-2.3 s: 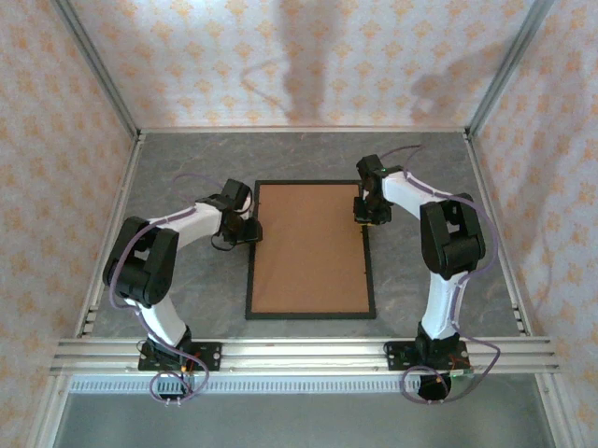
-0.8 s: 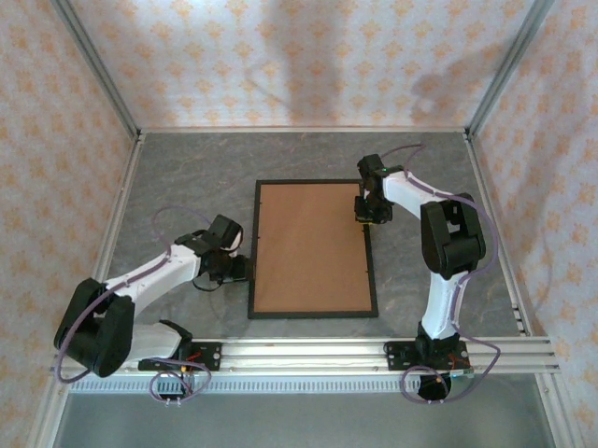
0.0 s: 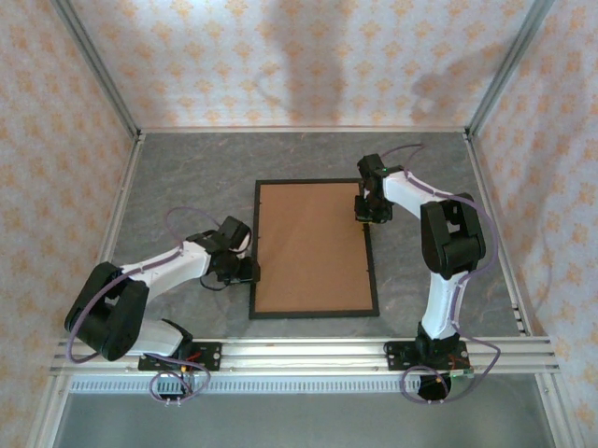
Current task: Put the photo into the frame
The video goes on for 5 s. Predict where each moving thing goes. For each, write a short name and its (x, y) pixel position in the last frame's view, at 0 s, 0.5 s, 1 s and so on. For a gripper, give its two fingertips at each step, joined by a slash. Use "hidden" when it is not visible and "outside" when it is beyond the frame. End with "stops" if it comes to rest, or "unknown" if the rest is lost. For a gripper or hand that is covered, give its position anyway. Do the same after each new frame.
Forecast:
robot's left gripper: (246, 280)/(257, 278) (247, 280)/(262, 279) (246, 279)/(266, 280) (244, 276)/(265, 279) (234, 255)/(257, 254) (247, 252)/(268, 249) (255, 260)/(274, 257) (267, 270)/(287, 271) (231, 215)/(259, 211) (242, 202)/(268, 203) (241, 220)/(254, 220)
robot's right gripper: (365, 221)/(367, 221) (365, 218)/(367, 218) (365, 217)/(367, 217) (365, 217)/(367, 217) (362, 218)/(364, 218) (355, 217)/(365, 219) (347, 208)/(360, 213) (312, 183)/(328, 188) (371, 215)/(403, 221) (379, 248)/(410, 260) (369, 246)/(394, 257)

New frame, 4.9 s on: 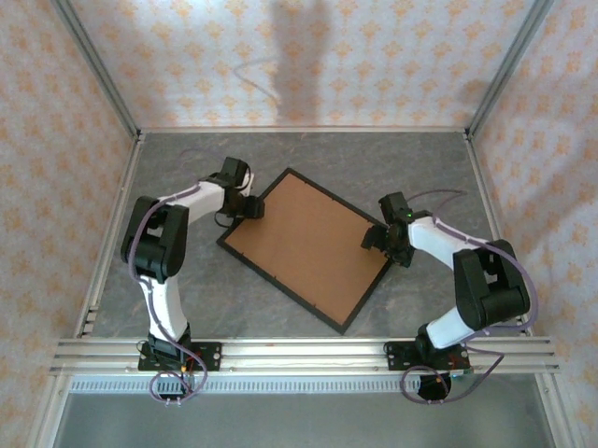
black picture frame with photo: (312, 246) (302, 257) stops
robot's left gripper: (244, 212)/(260, 213) (223, 260)/(229, 258) (225, 264)/(231, 263) stops
robot's right gripper: (369, 246)/(395, 258) (359, 228)/(379, 235) (379, 230)/(396, 232) (381, 232)/(395, 233) (380, 234)/(392, 235) (375, 236)/(386, 237) (373, 236)/(384, 237) (383, 249)/(396, 250) (384, 272)/(395, 273) (380, 274)/(390, 276) (375, 276)/(385, 277)

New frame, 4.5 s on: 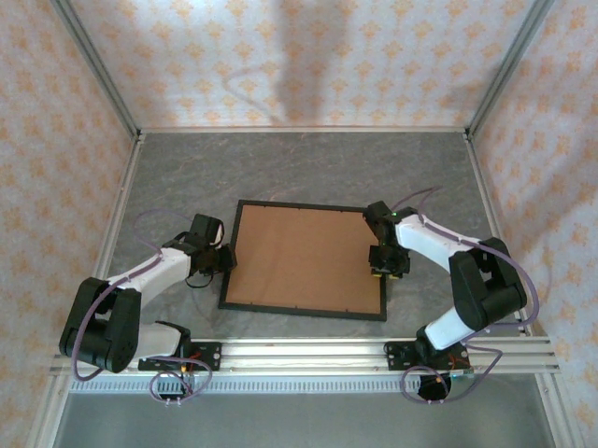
robot's left gripper: (228, 263)/(233, 261) (228, 263)/(233, 262) (229, 263)/(234, 261) (229, 263)/(234, 261) (229, 266)/(235, 265) (223, 246)/(237, 242) (225, 232)/(235, 229) (230, 233)/(239, 231) (236, 231)/(246, 230) (230, 230)/(245, 229) (221, 246)/(234, 244)
robot's right gripper: (380, 274)/(390, 276) (375, 276)/(385, 277) (375, 255)/(386, 257) (380, 246)/(392, 250) (381, 247)/(387, 248) stops

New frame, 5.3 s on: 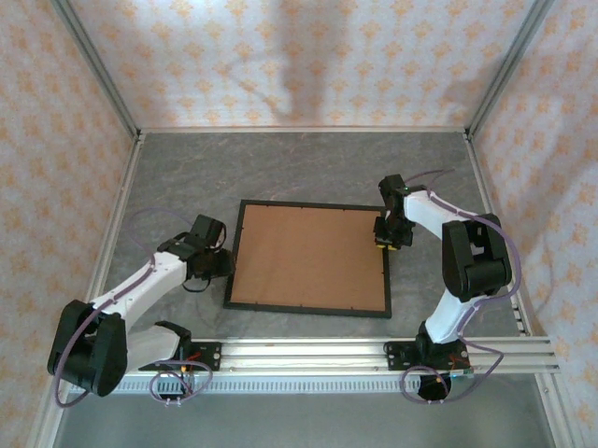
black picture frame with photo: (310, 257) (310, 257) (310, 257) (310, 257) (303, 254) (287, 246) (287, 246) (287, 245) (287, 245) (282, 240) (280, 239)
robot's left gripper: (219, 268)/(230, 266) (222, 274)/(232, 272) (227, 275)/(236, 273) (230, 276)/(241, 274) (221, 258)/(241, 255) (257, 246)/(276, 250) (318, 276)/(326, 295) (323, 282)/(326, 296) (328, 287)/(329, 291) (327, 277)/(328, 280) (323, 278)/(325, 283)
robot's right gripper: (383, 245)/(388, 247) (383, 245)/(388, 247) (383, 246)/(388, 247) (383, 246)/(387, 247) (376, 239)/(380, 240) (355, 218)/(366, 221) (368, 227)/(394, 236) (368, 235)/(393, 244) (361, 256)/(384, 266) (352, 259)/(371, 270) (357, 262)/(366, 267)

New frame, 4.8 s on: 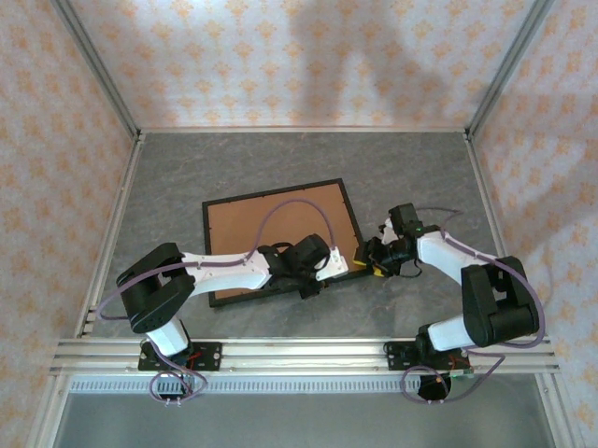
black picture frame with photo: (281, 240) (278, 239) (275, 239) (275, 238) (273, 234) (269, 224) (264, 211) (250, 190) (246, 163) (273, 151) (304, 183)
robot's left gripper: (325, 278)/(326, 282) (323, 273)/(327, 285) (314, 260)/(321, 284) (309, 260)/(313, 281) (310, 259)/(311, 269) (307, 249)/(309, 256) (299, 226)/(300, 230) (276, 172)/(280, 176) (261, 132)/(266, 134) (256, 114)/(261, 114) (271, 140)/(275, 138)
robot's right gripper: (356, 261)/(368, 269) (356, 261)/(363, 265) (355, 260)/(361, 265) (354, 259)/(360, 264) (353, 254)/(360, 260) (366, 217)/(379, 226) (393, 171)/(413, 181) (407, 164)/(430, 176) (405, 172)/(428, 183) (393, 185)/(415, 195) (388, 193)/(411, 202)

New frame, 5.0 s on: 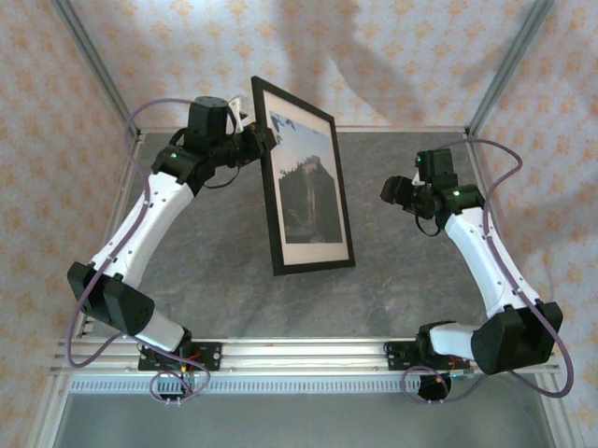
black picture frame with photo: (304, 183) (308, 197) (313, 204) (316, 211) (315, 216) (314, 220) (314, 223) (314, 226) stops
robot's left gripper: (271, 139)/(275, 138) (270, 157)/(272, 155) (270, 170)/(271, 167) (263, 186)/(270, 175) (257, 201)/(268, 187) (239, 203)/(256, 191) (250, 224)/(271, 215) (257, 222)/(277, 213) (255, 219)/(276, 209) (214, 193)/(240, 186) (162, 220)/(197, 210)
robot's right gripper: (388, 193)/(411, 202) (382, 195)/(406, 204) (375, 206)/(398, 213) (371, 211)/(395, 219) (368, 211)/(391, 219) (367, 213)/(392, 222) (360, 224)/(385, 232) (356, 234)/(379, 243) (354, 247)/(377, 256) (395, 202)/(430, 209) (420, 197)/(455, 208)

